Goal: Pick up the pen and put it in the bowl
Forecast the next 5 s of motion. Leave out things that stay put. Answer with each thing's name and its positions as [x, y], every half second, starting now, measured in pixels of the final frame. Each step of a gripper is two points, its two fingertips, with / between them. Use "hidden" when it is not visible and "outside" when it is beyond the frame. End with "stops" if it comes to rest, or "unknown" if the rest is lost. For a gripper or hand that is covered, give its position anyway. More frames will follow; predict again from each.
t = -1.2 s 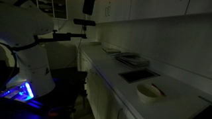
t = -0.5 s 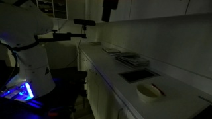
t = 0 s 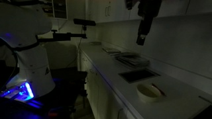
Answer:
red pen: [159, 90] [159, 90] [159, 90] [159, 90] [159, 90] [159, 90] [159, 90] [159, 90] [159, 90] [165, 89] [174, 91]
gripper: [141, 45]/[139, 44] [152, 58]/[155, 54] [155, 59]/[159, 55] [152, 63]/[158, 60] [145, 70]/[155, 69] [150, 79]/[160, 78] [154, 85]/[165, 84] [157, 89]/[165, 89] [160, 92]/[162, 92] [163, 91]/[164, 91] [177, 93]/[179, 93]

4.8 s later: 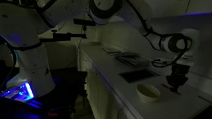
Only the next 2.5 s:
red pen: [172, 89] [176, 93] [163, 88] [158, 91] [153, 93] [149, 95]
gripper: [172, 91]/[174, 91] [177, 95]/[179, 95] [164, 90]/[166, 90] [151, 86]/[153, 87] [148, 87]/[150, 88] [145, 86]/[154, 88]

